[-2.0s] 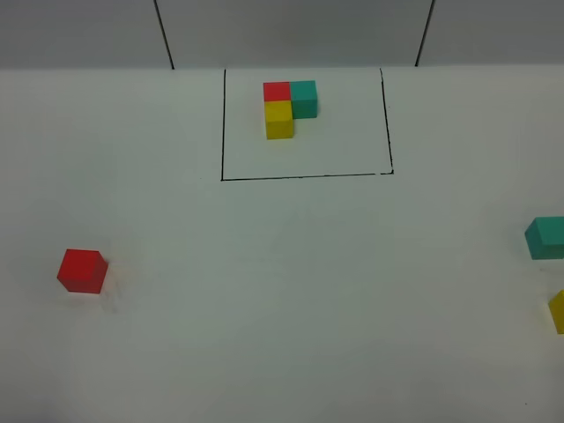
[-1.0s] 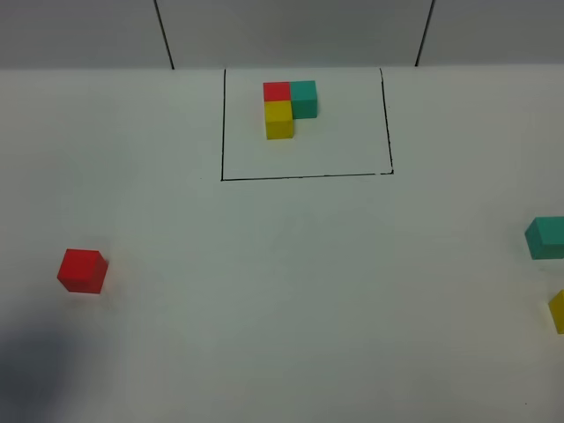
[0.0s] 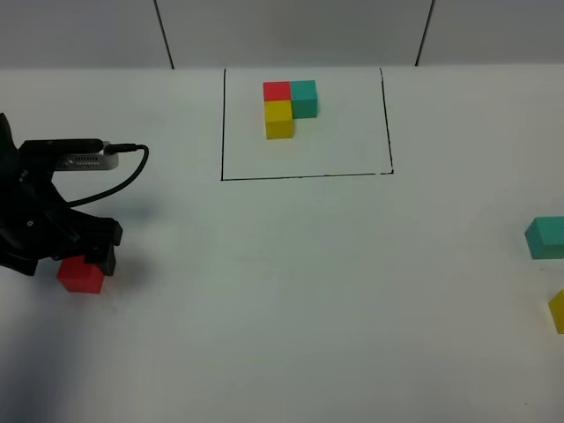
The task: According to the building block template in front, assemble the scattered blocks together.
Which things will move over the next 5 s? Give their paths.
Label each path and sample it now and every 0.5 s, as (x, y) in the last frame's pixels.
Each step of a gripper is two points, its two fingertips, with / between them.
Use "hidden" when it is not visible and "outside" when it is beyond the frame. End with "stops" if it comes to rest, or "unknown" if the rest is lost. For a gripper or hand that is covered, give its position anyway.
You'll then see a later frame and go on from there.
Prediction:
red cube: (83, 271) (83, 271) (88, 275) (172, 223) (277, 170) (324, 176) (322, 187) (322, 189) (325, 192) stops
left gripper: (109, 274)/(29, 274) (119, 286)/(48, 287) (108, 291)/(65, 293) (181, 236)/(159, 225) (281, 185)/(274, 166) (324, 191)/(322, 169) (322, 201)/(320, 179) (322, 203)/(320, 181) (322, 205)/(321, 183) (322, 202)/(320, 162) (281, 144)/(270, 111)

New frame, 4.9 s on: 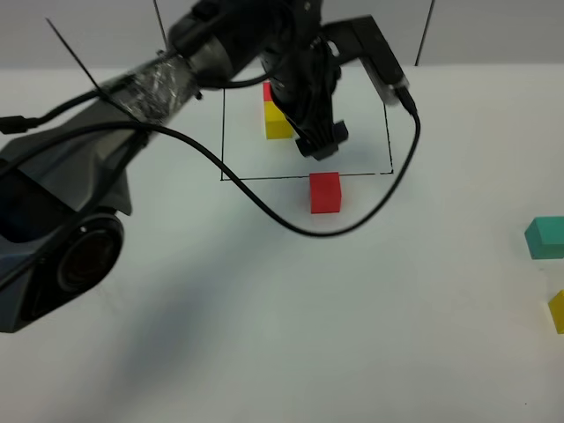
left gripper: (324, 156)/(316, 122) (150, 108)/(132, 78) outside outside outside outside outside outside outside outside outside

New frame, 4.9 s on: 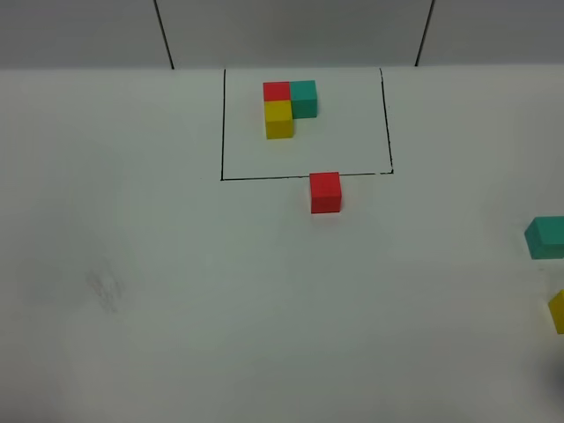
yellow cube: (562, 312) (562, 312) (562, 312) (562, 312) (562, 313) (562, 314) (561, 309) hidden hidden (333, 248) hidden
right gripper: outside (553, 305)/(562, 300) (553, 311)/(562, 307) (549, 320)/(562, 314) (550, 330)/(562, 320) (558, 337)/(562, 322) (537, 326)/(550, 314) (432, 290)/(460, 285) (355, 268)/(393, 266) (321, 265)/(359, 262) (311, 260)/(349, 256)

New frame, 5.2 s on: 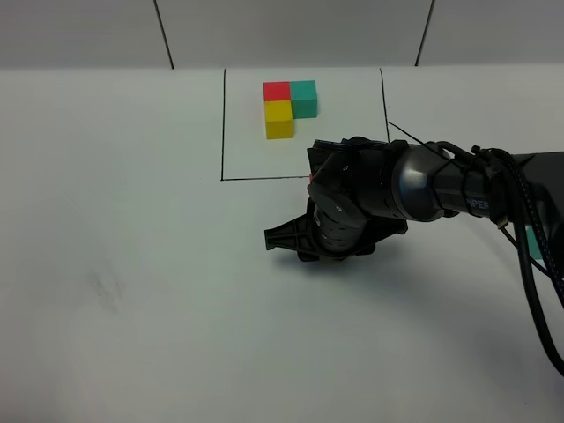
right gripper: (309, 258)/(347, 254) (309, 257)/(347, 252) (309, 254)/(346, 249) (309, 251)/(346, 245) (309, 247)/(346, 240) (309, 244)/(346, 239) (309, 242)/(346, 239) (306, 243)/(351, 239) (320, 236)/(390, 232) (421, 200)/(489, 198) (507, 179)/(562, 178)

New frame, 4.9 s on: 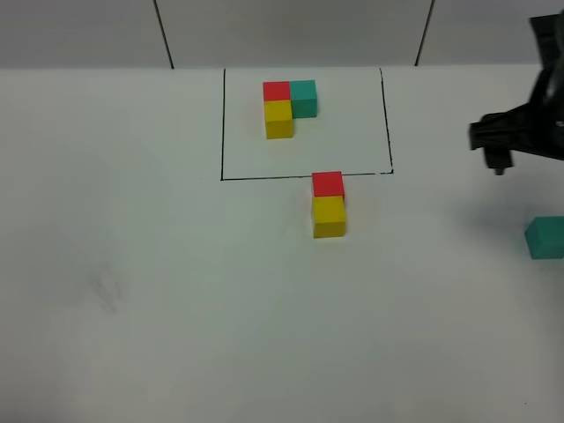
teal cube: (548, 238) (548, 238) (548, 238) (548, 238) (549, 238) (530, 220) (454, 182) (397, 180) (369, 185) (368, 187) (364, 189)
right gripper: (499, 174)/(562, 172) (532, 198)/(562, 196) (521, 232)/(562, 228) (522, 243)/(562, 237) (529, 252)/(562, 239) (522, 240)/(545, 219) (459, 202)/(465, 177) (406, 198)/(404, 173) (378, 203)/(375, 177) (376, 205)/(374, 179) (372, 208)/(370, 181)

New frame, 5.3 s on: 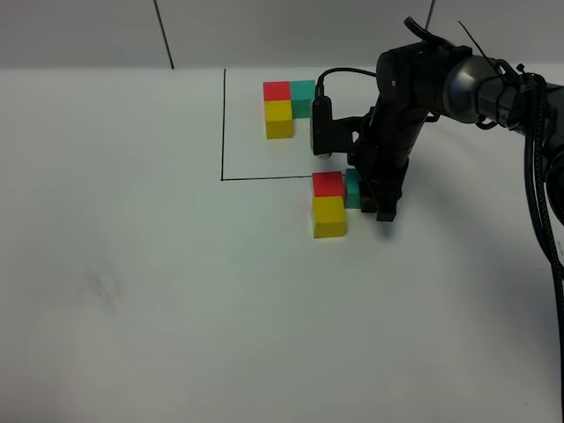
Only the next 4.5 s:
right gripper: (368, 208)/(366, 181) (368, 209)/(366, 182) (367, 210)/(365, 183) (366, 210)/(365, 183) (366, 210)/(365, 183) (369, 200)/(368, 169) (375, 183)/(373, 149) (507, 157)/(521, 125) outside outside

